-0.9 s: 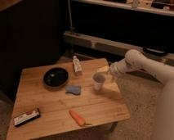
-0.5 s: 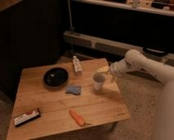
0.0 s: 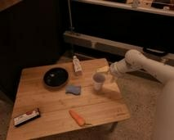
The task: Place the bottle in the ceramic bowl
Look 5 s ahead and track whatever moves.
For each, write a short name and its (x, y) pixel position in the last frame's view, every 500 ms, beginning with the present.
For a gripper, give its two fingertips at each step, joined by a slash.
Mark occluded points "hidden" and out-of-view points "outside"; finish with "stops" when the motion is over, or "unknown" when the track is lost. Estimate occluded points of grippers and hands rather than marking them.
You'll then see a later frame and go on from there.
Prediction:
robot's right gripper: (94, 72)/(107, 80) (94, 72)/(107, 80) (94, 68)/(107, 75) (87, 54)/(100, 56) (80, 52)/(92, 51) (76, 53)/(90, 52) (75, 56)/(89, 56) (75, 58)/(88, 58) (73, 61)/(86, 60) (70, 62)/(83, 61) (69, 64)/(81, 64)

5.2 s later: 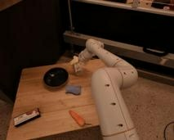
small white bottle: (77, 66) (77, 66) (77, 66) (77, 66) (76, 66) (77, 66) (77, 63) (72, 62) (66, 62) (61, 66) (59, 69)
robot's right gripper: (68, 65)/(81, 64) (68, 66)/(80, 66) (68, 68)/(80, 67) (71, 69)/(78, 69) (71, 69)/(78, 69) (72, 68)/(78, 68) (73, 63)/(79, 63) (67, 63)/(73, 63) (62, 65)/(67, 64) (59, 70)/(64, 68) (58, 72)/(63, 70)

